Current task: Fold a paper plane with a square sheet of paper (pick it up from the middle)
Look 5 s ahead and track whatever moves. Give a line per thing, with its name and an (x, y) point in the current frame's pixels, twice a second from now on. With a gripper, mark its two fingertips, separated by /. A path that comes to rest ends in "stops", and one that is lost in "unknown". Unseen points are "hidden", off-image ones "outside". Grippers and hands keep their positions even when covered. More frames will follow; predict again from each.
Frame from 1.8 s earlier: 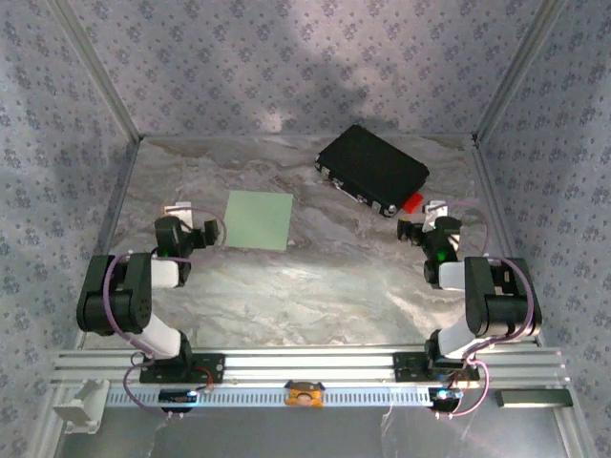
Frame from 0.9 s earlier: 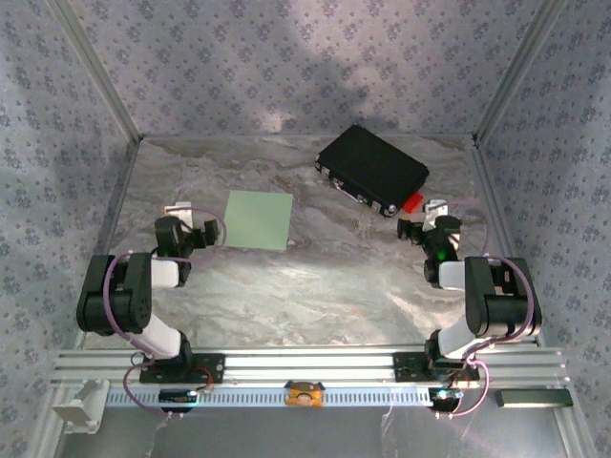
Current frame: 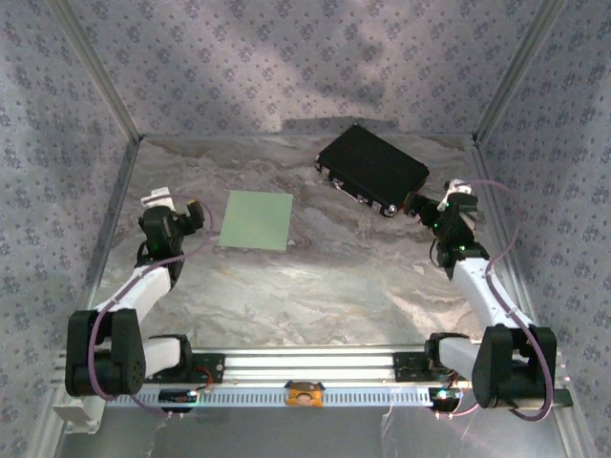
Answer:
light green square paper sheet: (258, 220) (258, 220) (258, 220) (264, 229) (271, 243) (273, 248) (281, 249) (289, 249) stops
robot's left gripper: (157, 213)/(190, 203) (201, 206)/(226, 192) (242, 210)/(267, 201) (249, 220)/(274, 212) (259, 249)/(289, 242) (258, 246)/(288, 241) (268, 256)/(298, 253) (275, 250)/(307, 249) (273, 252)/(305, 249) stops
robot's right gripper: (415, 197)/(446, 208) (383, 210)/(406, 224) (367, 217)/(390, 230) (358, 221)/(381, 233) (355, 230)/(380, 242) (356, 230)/(380, 242) (361, 232)/(386, 245) (369, 233)/(393, 247) (364, 235)/(388, 250) stops

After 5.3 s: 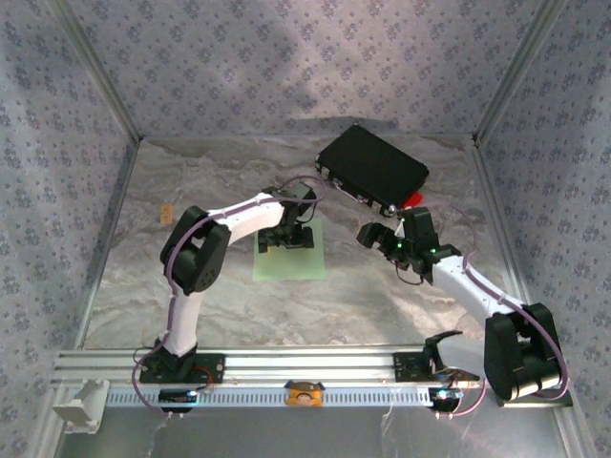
light green square paper sheet: (289, 249) (289, 249) (289, 249) (288, 249) (288, 248) (287, 248) (287, 248) (287, 249) (291, 250) (297, 250) (313, 250)
robot's left gripper: (270, 251)/(302, 248) (272, 245)/(304, 242) (273, 247)/(305, 245) (271, 245)/(303, 244) (271, 246)/(303, 246) (272, 246)/(303, 247) (273, 246)/(303, 246) (277, 246)/(298, 247) (285, 248)/(298, 247) (292, 245)/(303, 243) (324, 240)/(333, 237)
robot's right gripper: (361, 236)/(385, 252) (361, 237)/(385, 252) (362, 237)/(386, 252) (362, 237)/(386, 252) (362, 237)/(386, 253) (362, 238)/(386, 253) (362, 238)/(386, 253) (362, 237)/(386, 253) (364, 236)/(388, 252) (373, 236)/(396, 255) (374, 226)/(395, 244)

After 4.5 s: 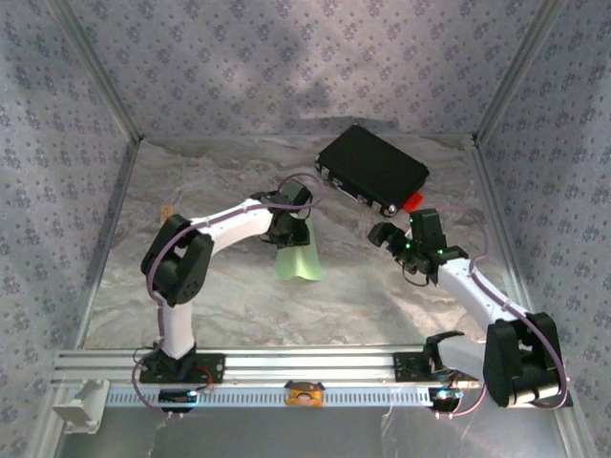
light green square paper sheet: (297, 250) (313, 250) (328, 251) (330, 252) (327, 254) (322, 255) stops
robot's left gripper: (292, 245)/(303, 243) (324, 241)/(333, 237) (324, 251)/(332, 246) (323, 254)/(332, 248) (313, 255)/(327, 249) (304, 255)/(322, 250) (296, 252)/(313, 248) (297, 252)/(314, 250) stops
robot's right gripper: (373, 236)/(396, 255) (374, 226)/(395, 244) (364, 230)/(382, 243) (360, 232)/(377, 244) (355, 235)/(372, 247) (353, 238)/(370, 249) (349, 238)/(366, 249) (348, 238)/(365, 249) (340, 246)/(355, 255) (338, 249)/(348, 255) (327, 254)/(329, 255)

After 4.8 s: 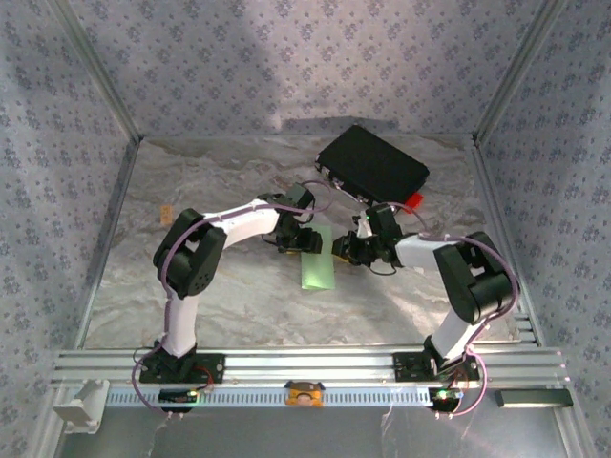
robot's right gripper: (330, 252)/(334, 254) (328, 259)/(329, 259) (329, 260)/(330, 260) (329, 260)/(330, 260) (329, 249)/(332, 251) (359, 241)/(362, 244) (358, 242)/(362, 245) (356, 246)/(360, 249) (352, 250)/(356, 253) stops

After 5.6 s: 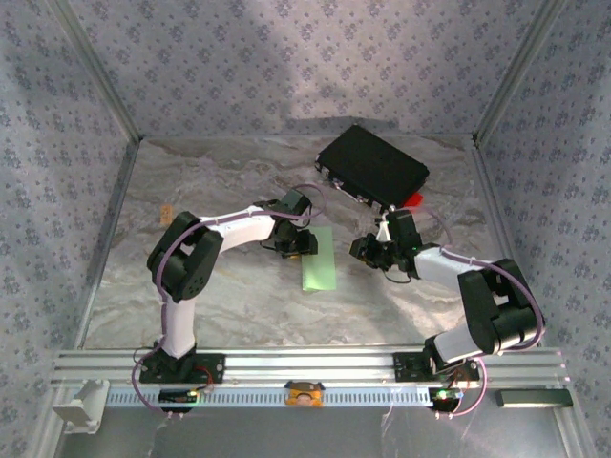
robot's right gripper: (349, 251)/(353, 254) (349, 251)/(353, 254) (346, 251)/(350, 254) (342, 252)/(345, 254) (341, 251)/(344, 253) (340, 251)/(342, 252) (328, 253)/(329, 253) (355, 247)/(355, 247) (352, 247)/(353, 247) (348, 249)/(349, 250) (340, 252)/(340, 252)

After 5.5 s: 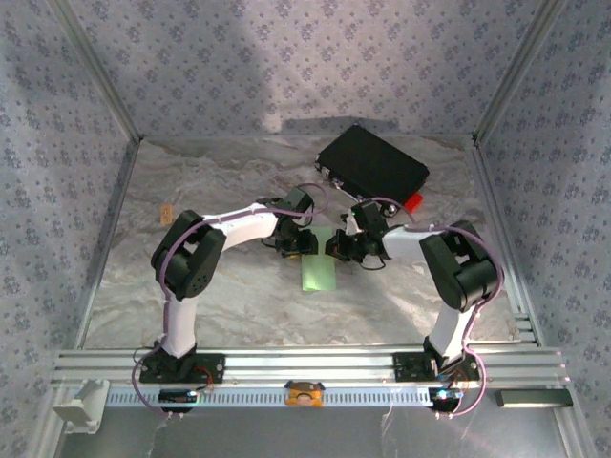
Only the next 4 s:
robot's left gripper: (298, 257)/(311, 256) (298, 255)/(313, 253) (298, 240)/(309, 237) (318, 239)/(318, 239) (317, 248)/(317, 248) (310, 256)/(310, 256) (308, 241)/(308, 241) stops

